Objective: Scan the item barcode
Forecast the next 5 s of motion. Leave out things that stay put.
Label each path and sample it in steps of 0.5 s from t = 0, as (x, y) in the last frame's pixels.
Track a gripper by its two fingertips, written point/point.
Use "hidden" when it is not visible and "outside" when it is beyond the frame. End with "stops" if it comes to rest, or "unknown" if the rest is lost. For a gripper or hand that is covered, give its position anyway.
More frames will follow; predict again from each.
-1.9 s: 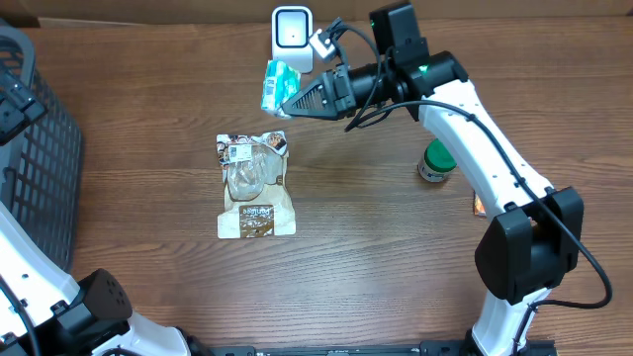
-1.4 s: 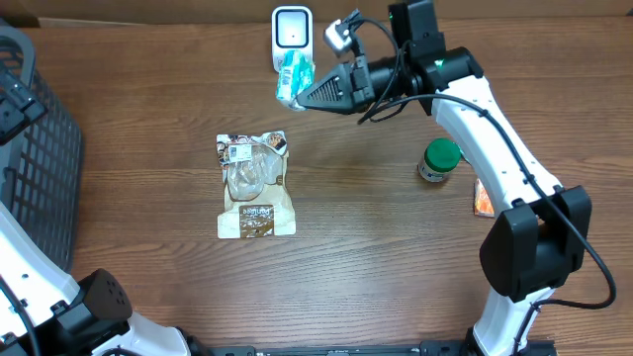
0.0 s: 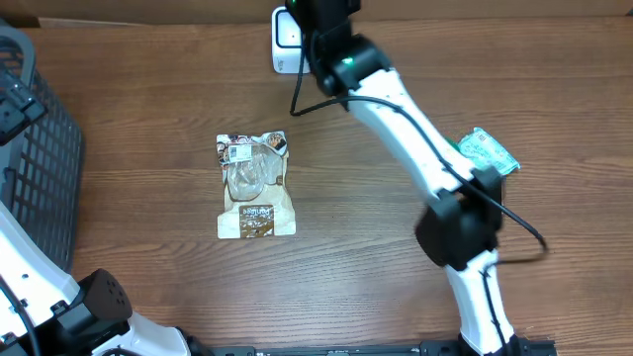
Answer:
small teal tissue pack: hidden hidden (293, 14) (290, 17) (274, 10) (371, 31) (477, 110) (462, 178) (455, 190) stops
robot's right gripper: outside (310, 15)/(310, 15) (309, 19)/(309, 19) (303, 20)/(304, 20) (278, 15)/(278, 15) (384, 46)/(384, 46) (496, 122)/(496, 122) (475, 159)/(493, 171) (451, 116)/(472, 127) (325, 131)/(358, 136) (289, 167)/(319, 173)

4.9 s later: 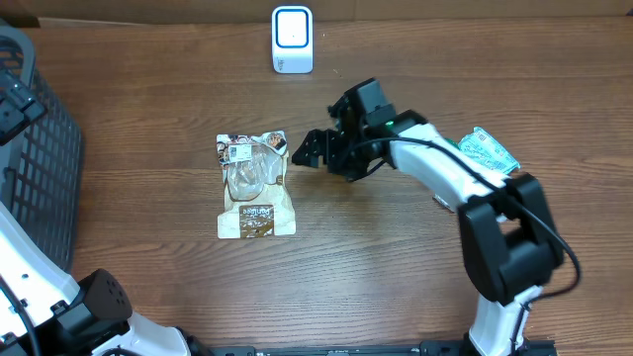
beige and brown snack pouch: (255, 185) (255, 185) (236, 187) (255, 191) (316, 178) (339, 181) (332, 194) (326, 184) (320, 175) (310, 182) (284, 174)
robot's right gripper: (296, 162)/(327, 168) (262, 180)/(289, 187) (255, 195)/(259, 196) (275, 205)/(275, 205) (335, 169)/(335, 169) (359, 163)/(359, 163) (341, 183)/(342, 182) (329, 182)/(329, 182) (335, 171)/(341, 171) (326, 184)/(349, 186) (294, 182)/(310, 187)

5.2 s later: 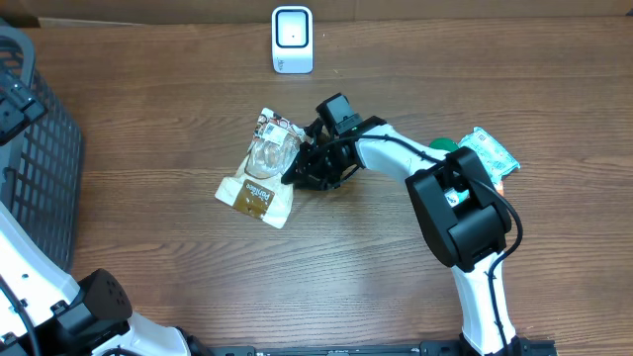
beige and brown snack pouch: (266, 169) (274, 170) (291, 171) (296, 197) (335, 218) (387, 212) (387, 212) (358, 221) (346, 222) (346, 222) (335, 230)
robot's right gripper: (287, 183)/(293, 185) (299, 186)/(299, 186) (306, 181)/(306, 181) (309, 201)/(309, 201) (345, 226)/(345, 226) (405, 205)/(405, 205) (405, 205)/(405, 205) (367, 208)/(376, 205) (358, 192)/(393, 192) (351, 215)/(387, 216) (325, 204)/(349, 204)

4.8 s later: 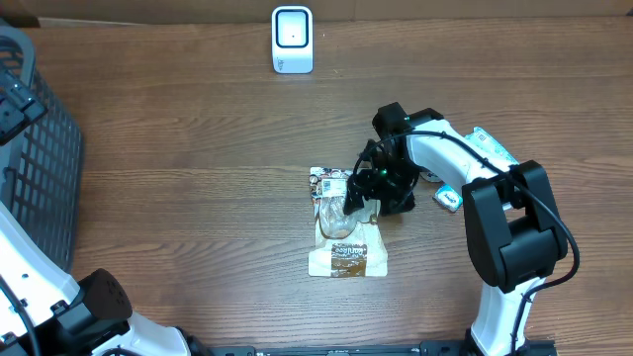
beige and brown snack pouch: (346, 222) (317, 242) (288, 261) (270, 271) (266, 265) (276, 242) (282, 215) (283, 201) (284, 190) (285, 179) (310, 165)
robot's right gripper: (345, 211)/(376, 212) (304, 203)/(321, 202) (288, 252)/(304, 245) (272, 236)/(292, 235) (281, 235)/(281, 235) (298, 190)/(299, 190) (302, 200)/(320, 201) (279, 195)/(291, 198) (276, 196)/(276, 196) (294, 161)/(294, 161) (324, 136)/(324, 136)

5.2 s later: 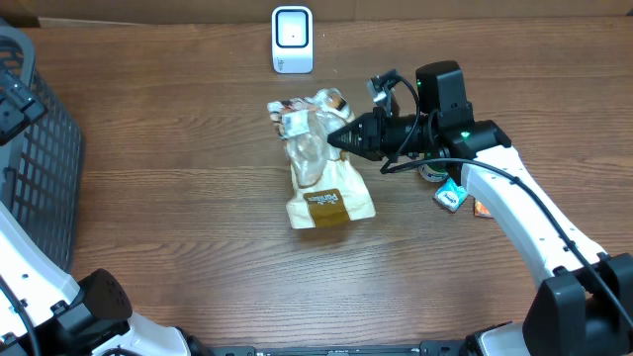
beige and brown snack pouch: (319, 159) (329, 88) (337, 22) (334, 26) (327, 25) (321, 31) (312, 37) (315, 68) (329, 117) (335, 134) (335, 135)
robot's right gripper: (332, 141)/(332, 141) (350, 34)/(350, 34) outside outside outside (310, 9)/(310, 9) (296, 24)/(296, 24) (296, 21)/(296, 21) (313, 25)/(313, 25) (388, 71)/(395, 71) (319, 101)/(344, 102)

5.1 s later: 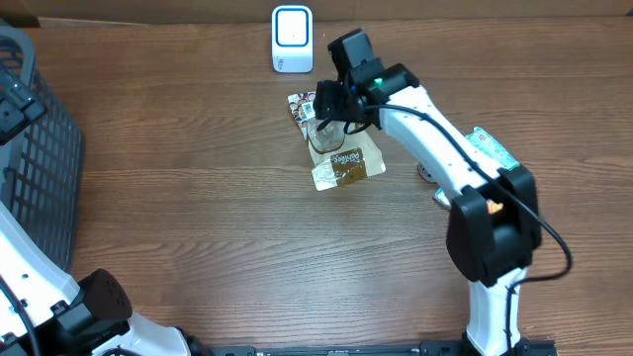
small teal tissue pack: (455, 190) (455, 190) (455, 191) (469, 196) (479, 199) stops
beige and brown snack pouch: (335, 135) (336, 143) (378, 155) (411, 164) (422, 166) stops
green-lidded jar: (438, 160) hidden (442, 162) (461, 166) (473, 168) stops
small orange pack: (489, 198) hidden hidden hidden hidden (514, 207) stops
robot's right gripper: (319, 109)/(344, 111) (326, 143)/(349, 150) (371, 161)/(394, 169) (411, 165)/(437, 174) (408, 113)/(446, 121) (456, 107)/(522, 123) (531, 117)/(608, 129) (486, 141)/(554, 133) (445, 186)/(499, 176) (437, 202)/(488, 192) (432, 206)/(482, 195)

